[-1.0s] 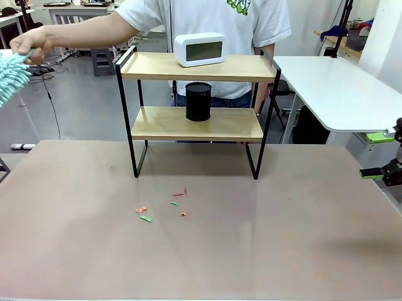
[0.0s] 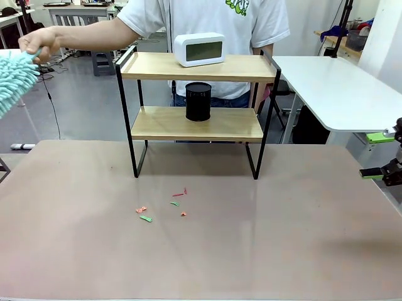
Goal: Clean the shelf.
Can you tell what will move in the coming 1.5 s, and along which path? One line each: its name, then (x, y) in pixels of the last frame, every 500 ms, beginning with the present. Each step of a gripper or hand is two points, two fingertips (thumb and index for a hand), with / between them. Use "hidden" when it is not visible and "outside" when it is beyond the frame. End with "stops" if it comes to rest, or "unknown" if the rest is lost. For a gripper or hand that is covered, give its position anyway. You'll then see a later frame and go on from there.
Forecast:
turquoise fluffy duster: (12, 78) (62, 69) (125, 34) (138, 34)
hand on the left: (31, 52)/(23, 51) (88, 67)/(89, 66) (139, 72)/(148, 80) (151, 80)/(160, 92)
hand on the right: (252, 119)/(254, 129) (245, 122)/(246, 133) (235, 129)/(235, 142) (229, 130)/(229, 142)
robot's left gripper: outside (12, 107)/(20, 142) (42, 121)/(45, 150) (41, 120)/(44, 150)

